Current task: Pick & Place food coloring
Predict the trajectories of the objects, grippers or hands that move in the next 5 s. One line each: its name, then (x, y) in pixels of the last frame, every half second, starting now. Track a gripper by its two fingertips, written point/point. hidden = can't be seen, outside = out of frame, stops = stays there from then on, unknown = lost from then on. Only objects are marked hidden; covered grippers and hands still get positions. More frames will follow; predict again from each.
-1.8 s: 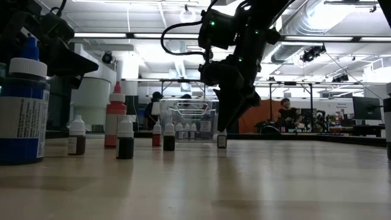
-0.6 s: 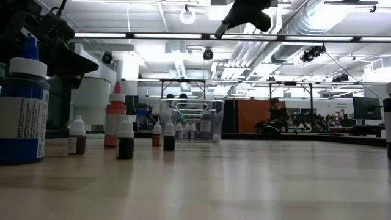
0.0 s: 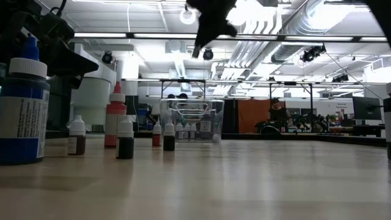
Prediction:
small dark dropper bottle: (197, 50) (196, 103) (190, 120) (189, 129) stops
robot's right gripper: (197, 45)/(198, 46) (195, 98)/(197, 98) (189, 113)/(191, 114) (188, 127)/(190, 127) (189, 127)/(191, 127) (187, 130)/(188, 130) (186, 129)/(189, 129) (186, 128)/(189, 129) (185, 128)/(190, 129) (185, 119)/(194, 120) (187, 87)/(195, 91)

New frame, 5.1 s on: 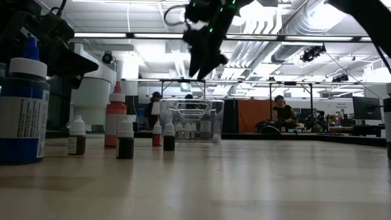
robot's right gripper: (189, 79)/(197, 82) (213, 42)/(216, 50) (245, 47)/(239, 58) (214, 91)/(208, 97) (178, 108)/(178, 113) (178, 126)/(180, 129) (166, 126)/(169, 131) (168, 128)/(172, 132) (169, 129)/(171, 131) (168, 128)/(169, 129) (165, 125)/(165, 126)

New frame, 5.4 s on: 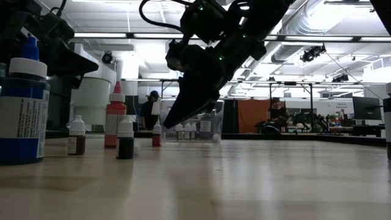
small dark dropper bottle: (125, 138) (125, 138) (125, 138) (125, 138) (125, 138) (125, 138) (126, 138) (129, 120) (135, 73) (148, 36) (182, 72)
robot's right gripper: (165, 125)/(165, 125) (164, 80)/(163, 83) (151, 51)/(150, 62) (122, 82)/(125, 95) (124, 121)/(127, 127) (120, 128)/(124, 132) (121, 132)/(124, 135) (122, 133)/(124, 134) (120, 87)/(121, 89) (145, 32)/(146, 34) (181, 71)/(183, 72)

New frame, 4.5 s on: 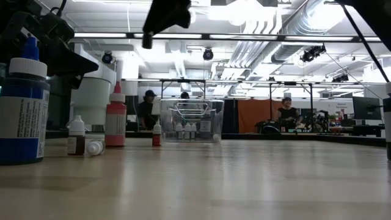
small dark dropper bottle: (148, 36) (182, 72) (198, 100) (201, 111) (201, 119) (200, 124) (199, 129) stops
robot's right gripper: (145, 32)/(146, 34) (181, 71)/(183, 72) (194, 99)/(196, 100) (198, 112)/(200, 112) (201, 120)/(203, 121) (197, 127)/(200, 128) (196, 127)/(199, 128) (195, 127)/(198, 128) (192, 125)/(199, 127) (197, 92)/(204, 96) (228, 51)/(233, 56)

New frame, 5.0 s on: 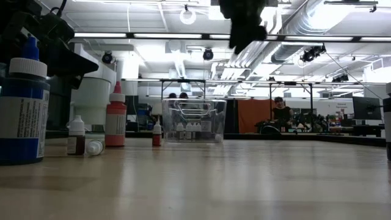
large dark food coloring bottle: (390, 120) (390, 120) (390, 120) (390, 120) (390, 120) (390, 120) (390, 120) hidden hidden (387, 92) (350, 48)
robot's right gripper: (228, 51)/(233, 56) (267, 26)/(271, 32) (356, 41)/(349, 56) outside/(381, 66) outside/(375, 89) outside/(372, 96) outside/(384, 95) outside outside outside (370, 22)/(357, 34)

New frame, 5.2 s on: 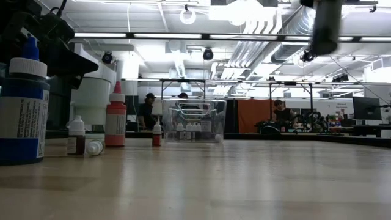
large dark food coloring bottle: (327, 21) (264, 32) (201, 43) (205, 82) (207, 103) (207, 113) (206, 123) stops
robot's right gripper: outside/(327, 5) outside (204, 28)/(206, 32) (204, 75)/(208, 77) (206, 99)/(211, 100) (205, 110)/(210, 111) (204, 110)/(211, 112) (197, 102)/(205, 104) (203, 67)/(210, 70) (214, 40)/(220, 47) (199, 42)/(211, 47)

